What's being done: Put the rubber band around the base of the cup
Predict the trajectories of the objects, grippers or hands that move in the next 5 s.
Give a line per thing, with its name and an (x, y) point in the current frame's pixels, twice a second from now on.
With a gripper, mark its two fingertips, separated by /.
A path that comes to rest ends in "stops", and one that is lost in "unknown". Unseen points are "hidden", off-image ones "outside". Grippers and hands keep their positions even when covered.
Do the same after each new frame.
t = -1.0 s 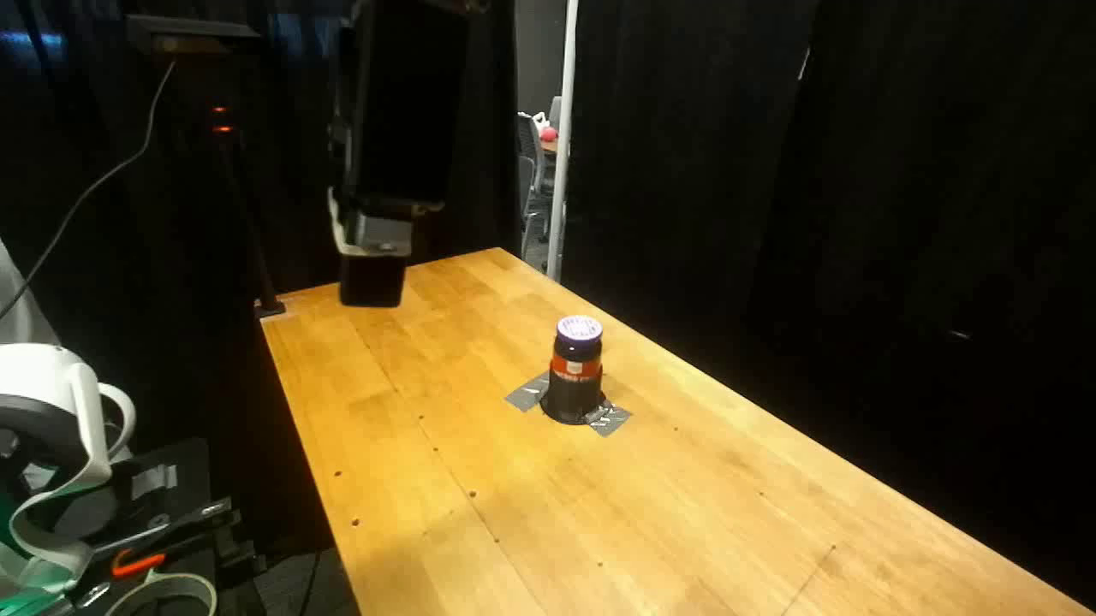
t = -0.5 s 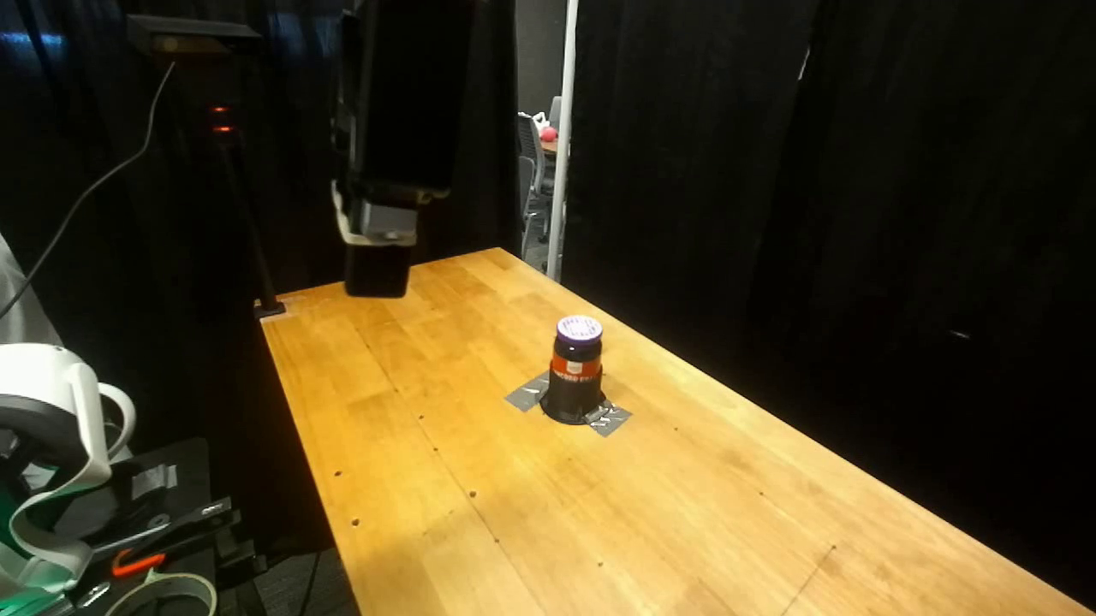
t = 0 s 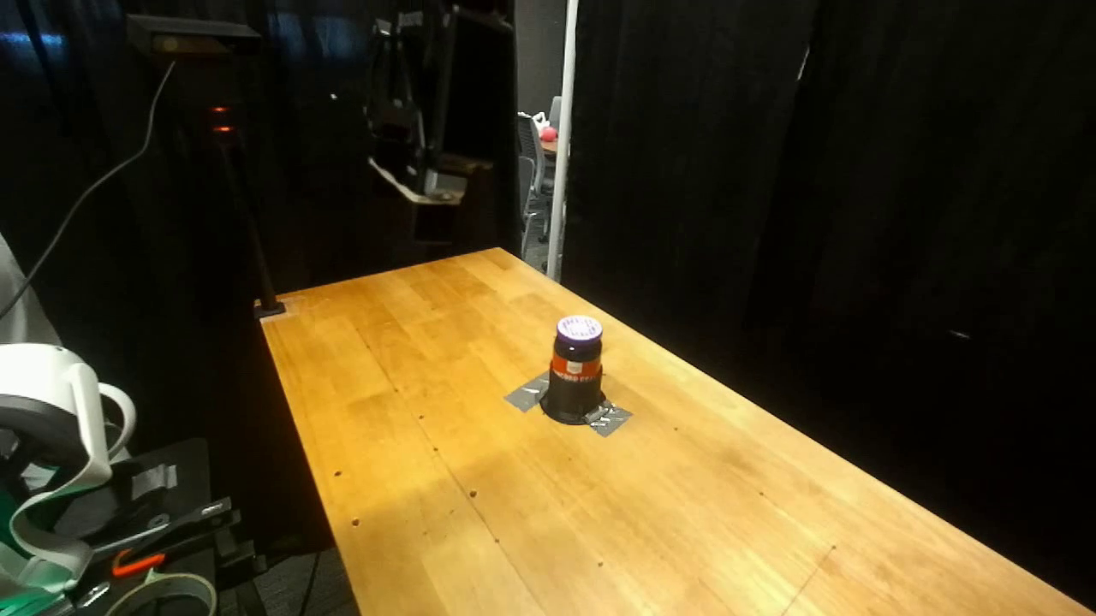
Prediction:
beige rubber band: (414, 183) (503, 203) (578, 228) (577, 281) (585, 315) (592, 333) (582, 337) (563, 348) (553, 358) (557, 351) (562, 346)
gripper: (433, 244)/(390, 202) (553, 216)/(500, 196) (603, 259)/(557, 238) (595, 305)/(553, 284) (608, 336)/(567, 314) (615, 353)/(574, 331) (604, 358)/(562, 334) (583, 375)/(540, 344) (566, 382)/(530, 352) (545, 369)/(534, 358) (536, 356)/(533, 353)

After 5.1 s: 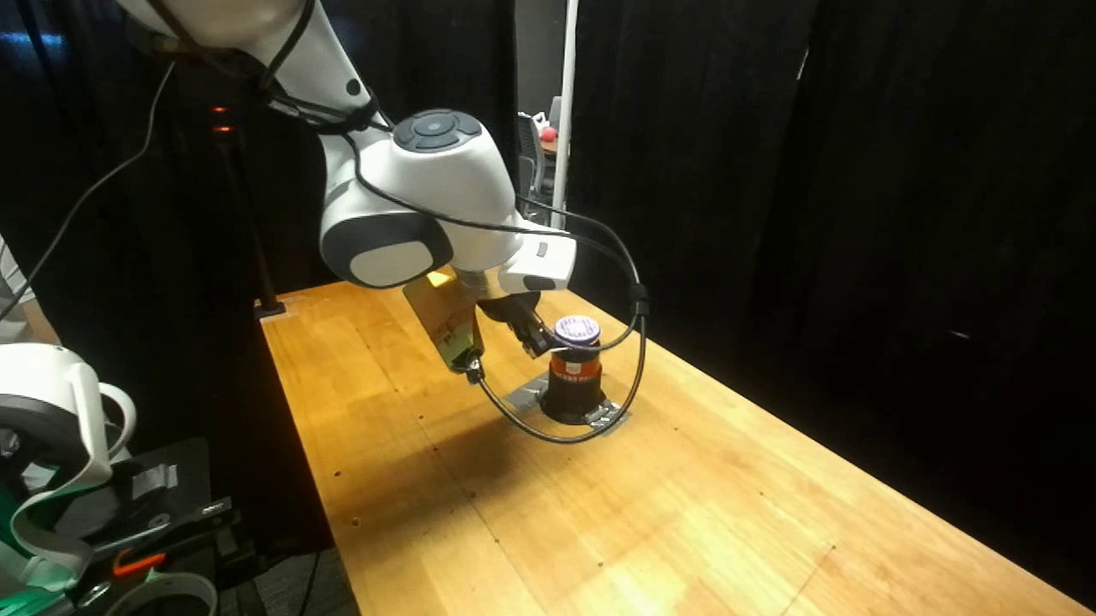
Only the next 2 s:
gripper: (535, 352)/(532, 349) (542, 340)/(539, 337) (544, 372)/(542, 370) (553, 363)/(551, 360) (557, 344)/(555, 341)

